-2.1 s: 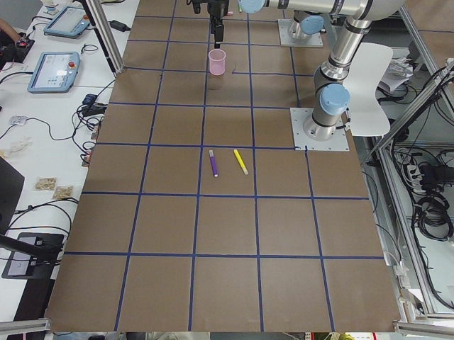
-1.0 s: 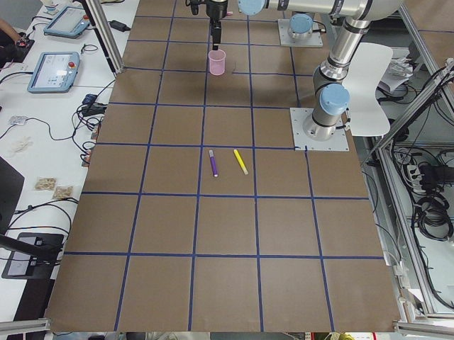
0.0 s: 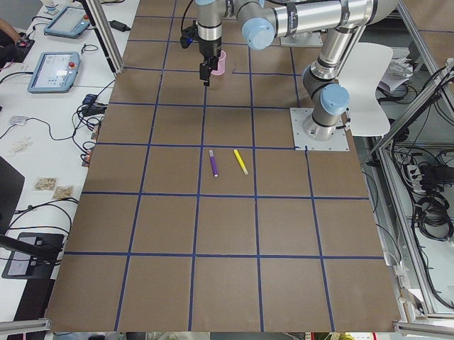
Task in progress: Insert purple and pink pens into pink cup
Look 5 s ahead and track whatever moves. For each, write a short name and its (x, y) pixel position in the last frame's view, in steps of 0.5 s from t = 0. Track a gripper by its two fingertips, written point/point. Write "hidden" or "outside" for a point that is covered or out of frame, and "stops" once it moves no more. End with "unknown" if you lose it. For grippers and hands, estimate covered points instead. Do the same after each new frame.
purple pen: (214, 163) (214, 163) (214, 163) (214, 163) (214, 163) hidden hidden hidden hidden hidden (208, 152)
pink pen: hidden (223, 13) (222, 12) (221, 9) (212, 4) (206, 14) (210, 35) (213, 46) (213, 50) (214, 56) (216, 62)
right gripper: (206, 86)/(210, 78) (205, 114)/(213, 107) (204, 134)/(215, 128) (204, 148)/(217, 145) (205, 158)/(219, 157) (207, 164)/(220, 164) (208, 167)/(220, 167) (209, 168)/(219, 168) (210, 168)/(217, 168) (210, 163)/(215, 163) (206, 150)/(211, 150)
left gripper: outside (216, 16)/(216, 12) (215, 14)/(215, 10) (213, 10)/(213, 8) outside outside (202, 29)/(204, 28) (205, 39)/(207, 37) (206, 43)/(208, 42) (204, 43)/(203, 38) (199, 36)/(194, 25)

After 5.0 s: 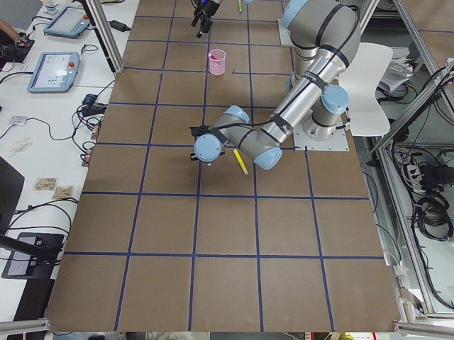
purple pen: (209, 154) (205, 120) (206, 85) (208, 65) (211, 50) (213, 35) hidden hidden hidden hidden hidden
right gripper: (206, 152)/(211, 152) (202, 118)/(207, 117) (203, 83)/(207, 81) (206, 64)/(210, 62) (209, 48)/(213, 48) (213, 33)/(216, 33) (214, 40)/(218, 41) (215, 48)/(219, 48) (216, 53)/(221, 53) (213, 50)/(222, 48) (209, 50)/(215, 46)
left gripper: (199, 38)/(194, 25) (196, 11)/(195, 4) outside outside outside outside outside outside outside outside outside

